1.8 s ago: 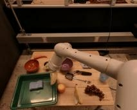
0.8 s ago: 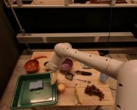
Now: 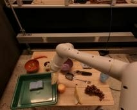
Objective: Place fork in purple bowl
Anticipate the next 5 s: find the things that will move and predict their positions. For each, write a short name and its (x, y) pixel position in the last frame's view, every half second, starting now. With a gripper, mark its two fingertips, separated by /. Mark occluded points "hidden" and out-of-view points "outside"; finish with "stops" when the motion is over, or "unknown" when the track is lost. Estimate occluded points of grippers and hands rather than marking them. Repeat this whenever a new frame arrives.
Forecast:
robot's right gripper: (52, 82)/(46, 68) (64, 82)/(60, 67) (68, 82)/(64, 66) (71, 81)/(68, 66) (80, 81)/(79, 67) (80, 83)/(79, 69) (80, 83)/(79, 69) (81, 85)/(80, 71) (83, 86)/(82, 73) (82, 87)/(81, 74) (82, 86)/(81, 77)

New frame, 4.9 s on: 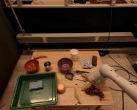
metal fork: (82, 80) (82, 80) (82, 81) (82, 81) (82, 81) (83, 81) (83, 76) (79, 71) (72, 65) (71, 63) (69, 65)
robot's right gripper: (82, 86)/(81, 76) (81, 83)/(81, 79) (82, 82)/(81, 79) (82, 82)/(81, 79) (82, 82)/(81, 79) (82, 82)/(82, 79) (84, 77)/(83, 74) (79, 72)/(79, 69) (72, 66)/(72, 62) (71, 65)/(70, 59) (70, 68)/(69, 57)

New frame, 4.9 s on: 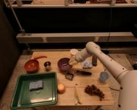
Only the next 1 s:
robot's right gripper: (71, 68)/(70, 58) (69, 68)/(68, 57) (67, 70)/(64, 58)

